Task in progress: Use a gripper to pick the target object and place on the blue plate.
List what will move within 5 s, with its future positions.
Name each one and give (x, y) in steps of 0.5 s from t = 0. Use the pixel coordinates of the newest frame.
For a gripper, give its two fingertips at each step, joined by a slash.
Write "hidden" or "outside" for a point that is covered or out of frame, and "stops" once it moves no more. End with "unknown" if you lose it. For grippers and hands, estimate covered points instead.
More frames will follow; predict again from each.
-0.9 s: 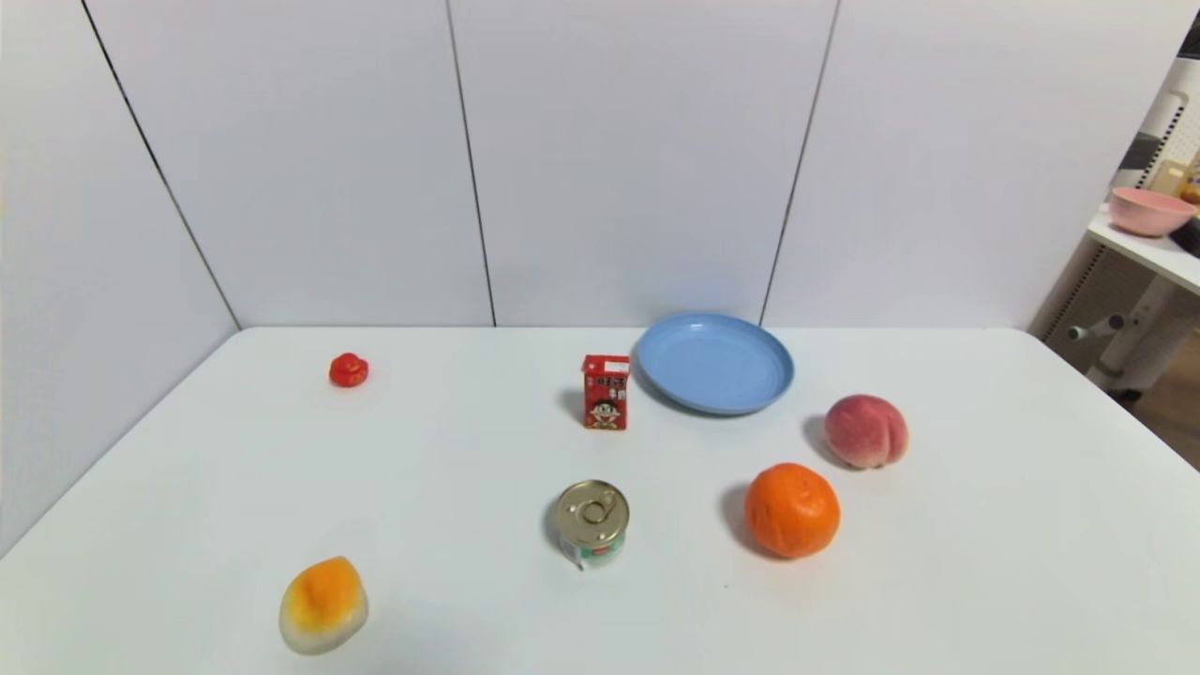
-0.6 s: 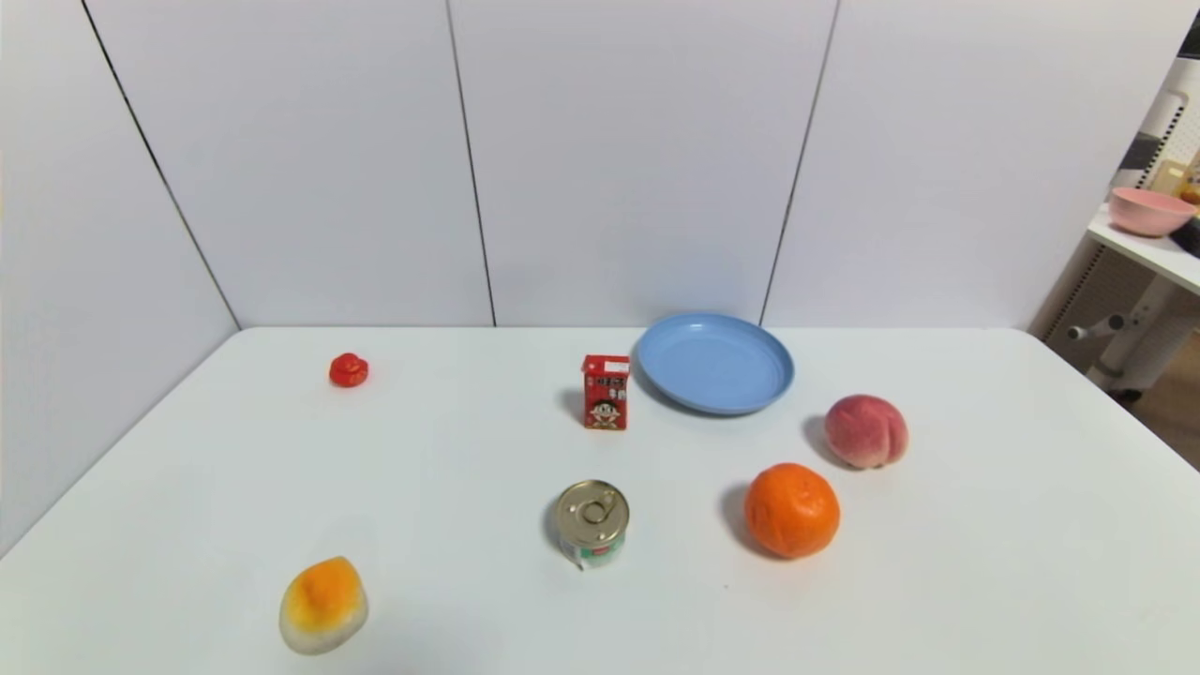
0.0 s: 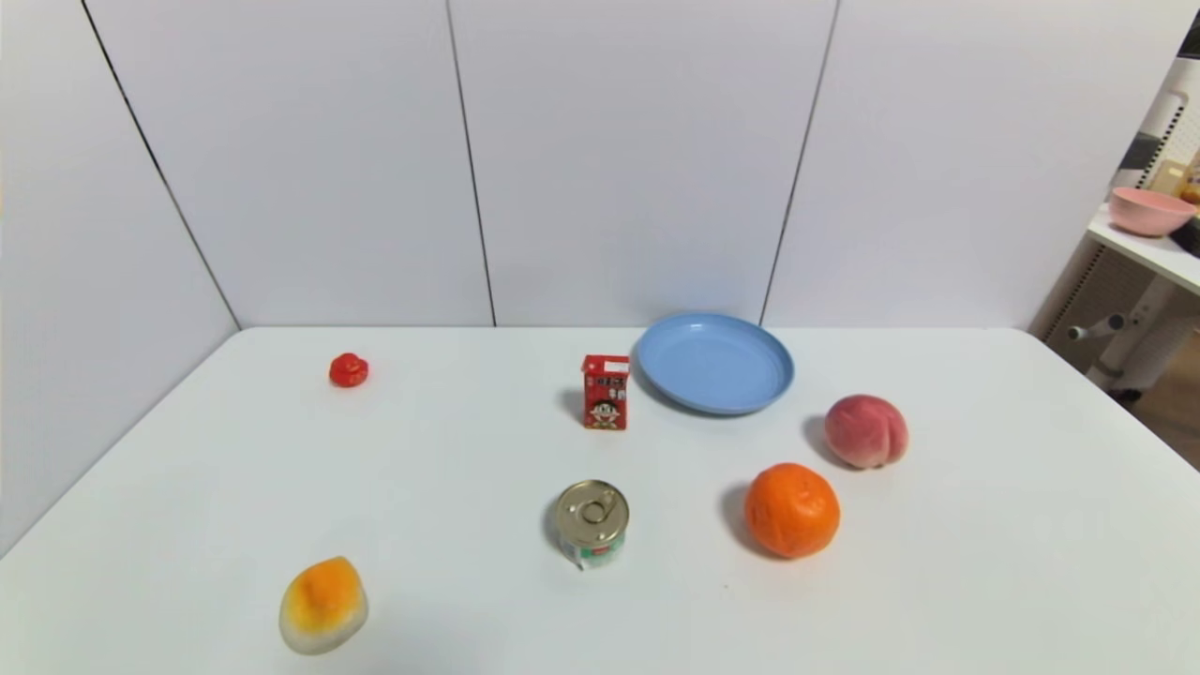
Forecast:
robot's right gripper: outside (1159, 637)/outside (968, 617)/(989, 469) (691, 551)/(736, 423) (563, 505)/(628, 414) (548, 502)/(634, 441) (566, 538)/(651, 475) (572, 579)/(655, 509) (559, 600)/(640, 528) (546, 560)/(627, 500) (554, 527)/(630, 478)

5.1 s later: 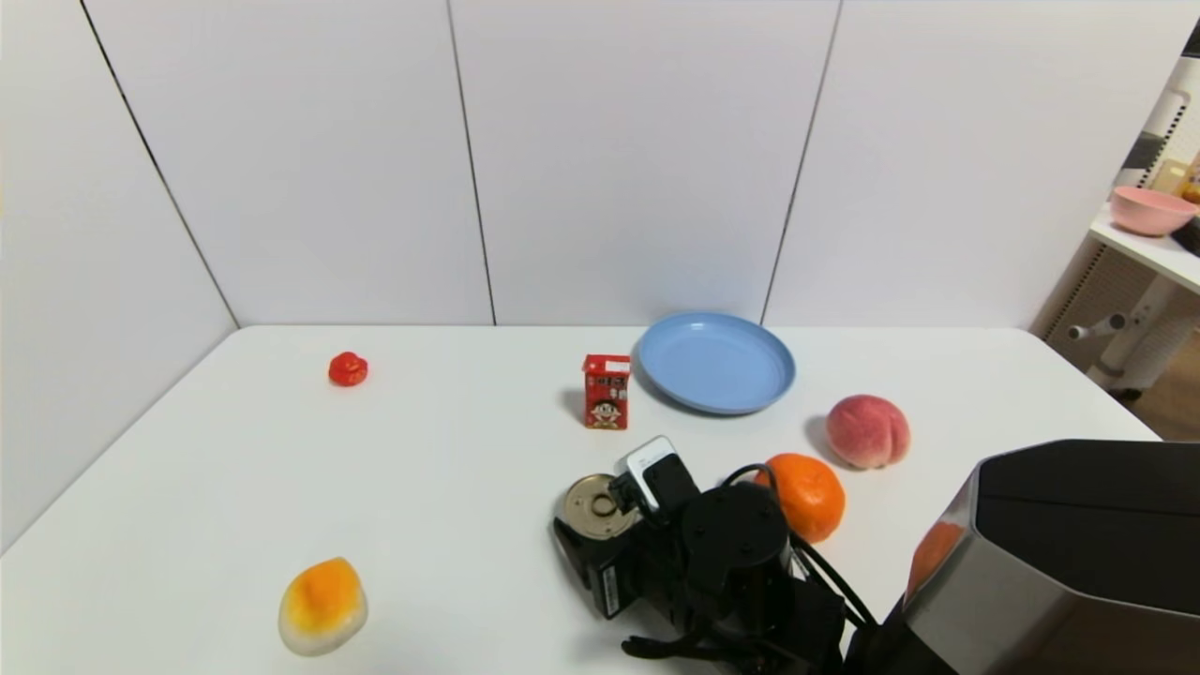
small tin can: (602, 518) (605, 513) (646, 429) (696, 326) (725, 278) (722, 312) (718, 338) stops
robot's right gripper: (561, 520)/(623, 481) (570, 513)/(616, 485) (572, 474)/(620, 447) (638, 316)/(689, 303) (699, 274)/(741, 267) (698, 327)/(736, 321) (690, 338)/(734, 330) (681, 325)/(739, 314) (732, 283)/(810, 269) (930, 290)/(1052, 272) outside

